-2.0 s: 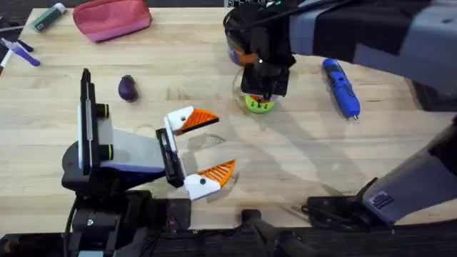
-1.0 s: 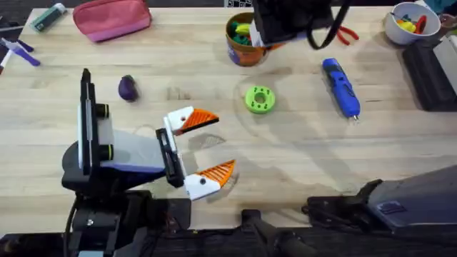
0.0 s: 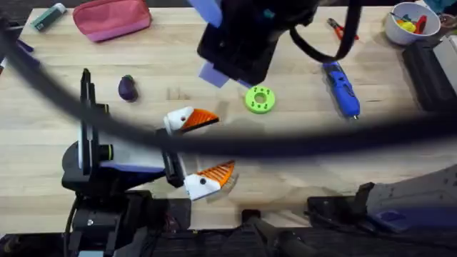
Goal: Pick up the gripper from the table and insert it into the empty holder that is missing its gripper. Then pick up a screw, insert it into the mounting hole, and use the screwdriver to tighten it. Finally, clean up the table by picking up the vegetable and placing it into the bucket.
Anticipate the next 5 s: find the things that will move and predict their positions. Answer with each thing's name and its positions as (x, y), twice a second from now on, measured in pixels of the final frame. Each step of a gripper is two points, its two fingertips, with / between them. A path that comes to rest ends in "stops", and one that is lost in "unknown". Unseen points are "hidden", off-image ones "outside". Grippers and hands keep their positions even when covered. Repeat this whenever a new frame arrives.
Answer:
right gripper: (213, 64)/(216, 64) (195, 88)/(198, 88) (181, 109)/(184, 108) (179, 112)/(182, 110) (180, 113)/(183, 112) (181, 115)/(183, 113) stops

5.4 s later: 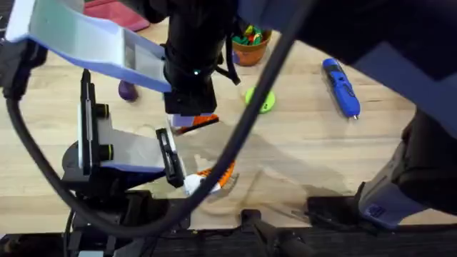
small black screw: hidden hidden hidden (183, 119) (183, 119) (184, 122) (186, 130) (188, 136) stops
left gripper: (218, 119)/(235, 160) (218, 119)/(235, 159) (218, 119)/(235, 159) (218, 119)/(235, 160) (218, 119)/(235, 159) (220, 122)/(234, 156) (223, 129)/(231, 148) (225, 134)/(228, 141) stops
right gripper: (181, 117)/(184, 116) (181, 118)/(184, 116) (184, 141)/(184, 93) (203, 90)/(236, 43) (291, 66)/(336, 54) (332, 61)/(382, 65) (330, 63)/(379, 68) (335, 64)/(380, 69) (336, 71)/(378, 71) (327, 83)/(367, 78) (324, 80)/(358, 74)

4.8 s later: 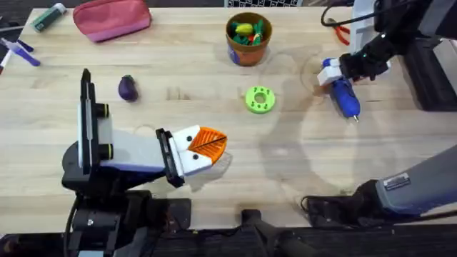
blue electric screwdriver: (342, 89) (341, 75) (341, 62) (336, 43) (315, 14) (282, 9) (243, 18) (224, 36) (204, 55) (177, 67) (153, 70)
right gripper: (323, 86)/(361, 80) (324, 71)/(353, 66) (324, 55)/(346, 51) (321, 33)/(338, 30) (302, 2)/(320, 1) (266, 0)/(285, 0) (225, 12)/(242, 7) (208, 42)/(221, 26) (190, 71)/(200, 45) (166, 88)/(171, 55) (144, 87)/(146, 53)

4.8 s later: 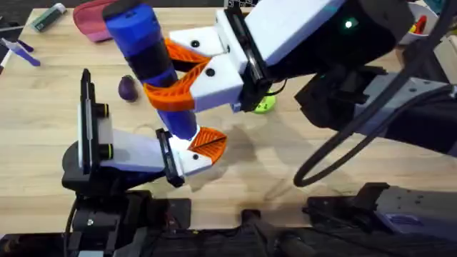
blue electric screwdriver: (153, 70) (153, 70) (152, 72) (152, 74) (152, 75) (150, 76) (148, 65) (158, 19) (250, 43) (315, 71) (317, 89)
right gripper: (144, 87)/(146, 53) (144, 87)/(146, 53) (144, 89)/(146, 55) (144, 89)/(146, 57) (143, 90)/(145, 58) (142, 90)/(144, 59) (134, 74)/(139, 49) (125, 10)/(138, 3) (228, 42)/(244, 25) (292, 76)/(305, 62) (297, 93)/(305, 78)

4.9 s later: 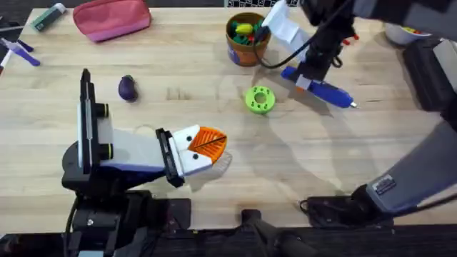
small black screw: (189, 138) (189, 138) (184, 122) (174, 110) hidden hidden hidden hidden hidden hidden hidden
purple toy eggplant: (128, 89) (128, 89) (128, 89) (128, 89) hidden hidden hidden hidden (127, 89) (126, 88) (122, 71)
left gripper: (226, 136)/(227, 138) (226, 136)/(227, 137) (220, 121)/(234, 155) (207, 103)/(230, 139) (161, 73)/(200, 96) (129, 58)/(176, 71) (119, 68)/(160, 73) (108, 78)/(144, 75) (107, 87)/(136, 81) (117, 91)/(136, 90) (113, 72)/(132, 73)
right gripper: (298, 91)/(306, 76) (291, 103)/(299, 83) (287, 68)/(316, 38) (283, 42)/(307, 5) (294, 56)/(313, 31) (302, 66)/(317, 49) (302, 71)/(318, 57) (303, 76)/(318, 64) (303, 79)/(318, 69) stops

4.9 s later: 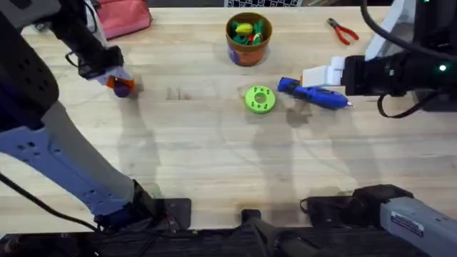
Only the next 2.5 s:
purple toy eggplant: (123, 85) (118, 15) (201, 5) (238, 21) (249, 31) (251, 31)
left gripper: (114, 87)/(133, 88) (110, 12)/(130, 16) (196, 3)/(214, 8) (231, 20)/(248, 24) (234, 30)/(260, 36) (227, 15)/(260, 26)

